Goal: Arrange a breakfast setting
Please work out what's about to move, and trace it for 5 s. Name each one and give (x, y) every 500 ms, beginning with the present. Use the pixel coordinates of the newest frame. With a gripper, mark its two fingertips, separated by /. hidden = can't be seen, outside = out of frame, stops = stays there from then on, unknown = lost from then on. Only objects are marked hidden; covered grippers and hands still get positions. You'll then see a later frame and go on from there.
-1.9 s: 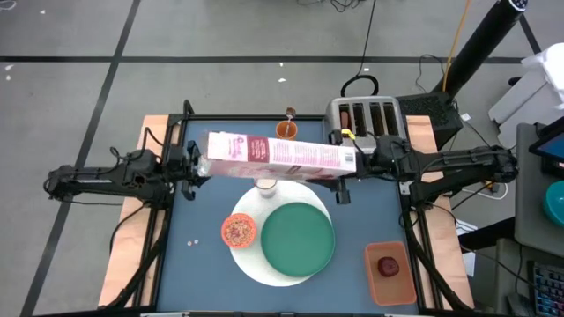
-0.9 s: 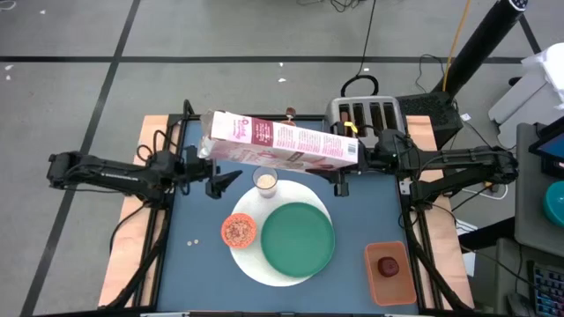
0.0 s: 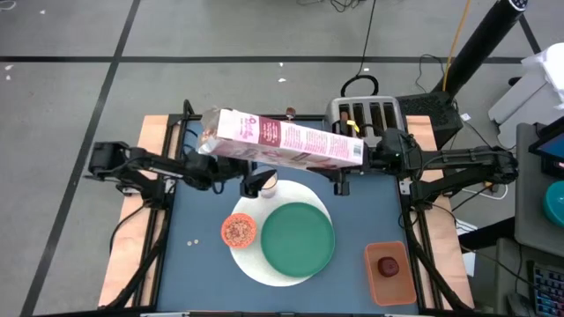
pink cereal box: (284, 142) (285, 143) (284, 143) (281, 141) (278, 136) (278, 135) (277, 133) (274, 129) (261, 116) (230, 92) (199, 85)
robot's left gripper: (274, 142)/(276, 172) (275, 139)/(277, 171) (275, 139)/(276, 171) (274, 135)/(276, 167) (274, 143)/(276, 160) (275, 143)/(276, 159) (274, 142)/(276, 158) (272, 141)/(274, 156) (261, 126)/(263, 141) (222, 102)/(229, 115) (193, 102)/(202, 111)
robot's right gripper: (309, 166)/(309, 147) (308, 167)/(308, 148) (307, 164)/(308, 146) (302, 166)/(302, 147) (302, 166)/(302, 148) (302, 165)/(302, 147) (302, 168)/(302, 146) (308, 173)/(308, 143) (330, 174)/(329, 144) (337, 174)/(335, 144) (337, 174)/(335, 144)

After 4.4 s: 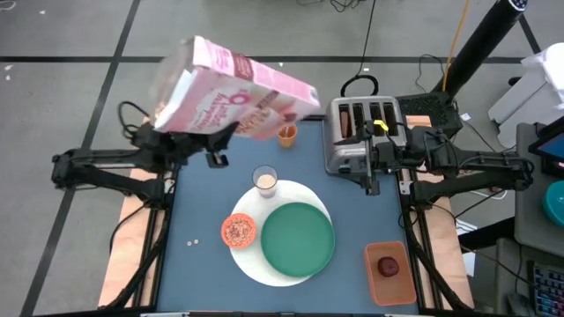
pink cereal box: (236, 93) (205, 87) (197, 102) (196, 116) (196, 121) (196, 123) stops
robot's left gripper: (232, 106)/(237, 121) (196, 99)/(204, 110) (190, 117)/(200, 122) (189, 130)/(199, 133) (190, 138)/(200, 140) (190, 139)/(200, 141) (190, 139)/(200, 141) (188, 139)/(202, 142) (185, 138)/(205, 142) stops

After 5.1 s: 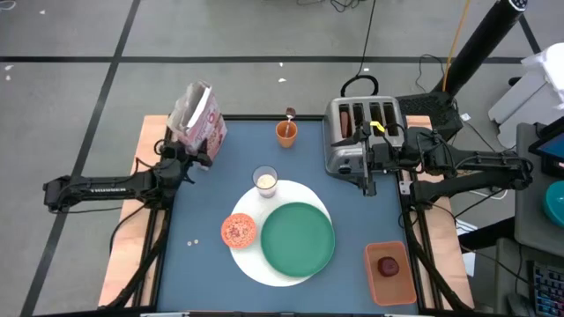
robot's left gripper: (187, 135)/(207, 139) (186, 130)/(205, 134) (181, 124)/(201, 128) (180, 119)/(200, 124) (172, 109)/(193, 114) (165, 101)/(186, 107) (181, 103)/(197, 120) (207, 128)/(218, 152) (230, 154)/(235, 180) (242, 164)/(246, 189) (241, 163)/(246, 188)
robot's right gripper: (333, 175)/(332, 146) (333, 175)/(332, 146) (333, 175)/(332, 146) (333, 175)/(332, 146) (333, 175)/(332, 146) (333, 174)/(332, 145) (327, 139)/(339, 116) (335, 108)/(354, 94) (335, 97)/(351, 89) (338, 99)/(354, 93) (335, 111)/(349, 106)

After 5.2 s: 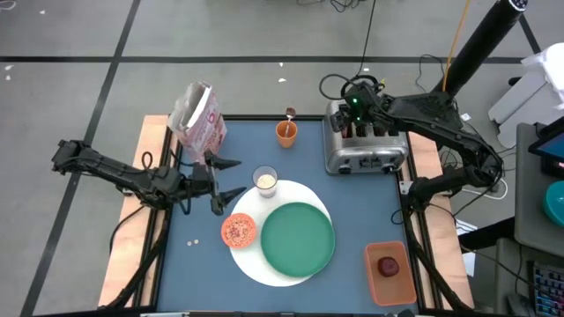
brown bagel half: (345, 124) (345, 125) (347, 126) (347, 126) (347, 124) (342, 128) (329, 145) (316, 162) (298, 204) (285, 236) (284, 238)
robot's right gripper: (337, 115)/(350, 109) (340, 118)/(352, 113) (342, 117)/(349, 114) (344, 116)/(347, 114) (343, 112)/(346, 111) (350, 100)/(354, 99) (342, 109)/(344, 108) (317, 149)/(318, 146) (294, 194)/(295, 190) (280, 226)/(280, 223) (277, 233)/(278, 229)

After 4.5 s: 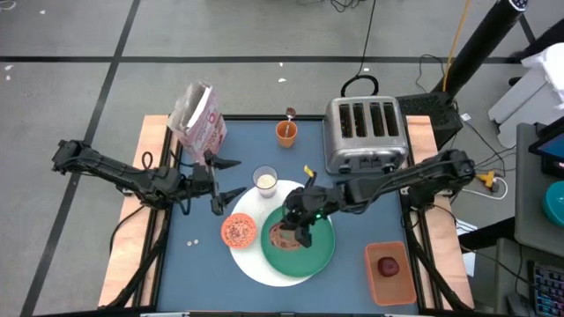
robot's right gripper: (280, 226)/(280, 223) (277, 233)/(278, 229) (276, 233)/(277, 230) (278, 234)/(278, 229) (278, 236)/(278, 226) (279, 238)/(277, 224) (282, 229)/(280, 215) (308, 216)/(303, 200) (320, 221)/(311, 202) (321, 223)/(309, 197) (355, 235)/(347, 210)

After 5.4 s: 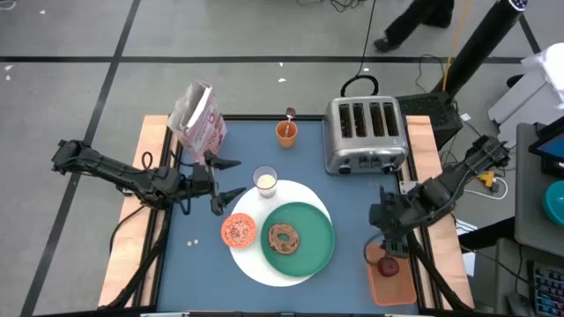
dark red plum: (388, 266) (388, 266) (388, 266) (388, 266) (388, 266) (388, 263) (388, 259) (384, 255) (382, 248) (382, 243) (381, 241)
orange rectangular tray: (390, 273) (390, 273) (390, 273) (390, 273) (390, 273) (391, 271) (391, 266) (394, 266) (389, 264) (386, 262) (386, 260)
robot's right gripper: (381, 247)/(381, 223) (389, 275)/(389, 252) (391, 277)/(392, 254) (392, 278)/(393, 256) (393, 278)/(394, 257) (392, 279)/(393, 258) (389, 276)/(392, 256) (389, 275)/(393, 256) (386, 271)/(395, 255) (385, 271)/(398, 259) (374, 255)/(392, 252)

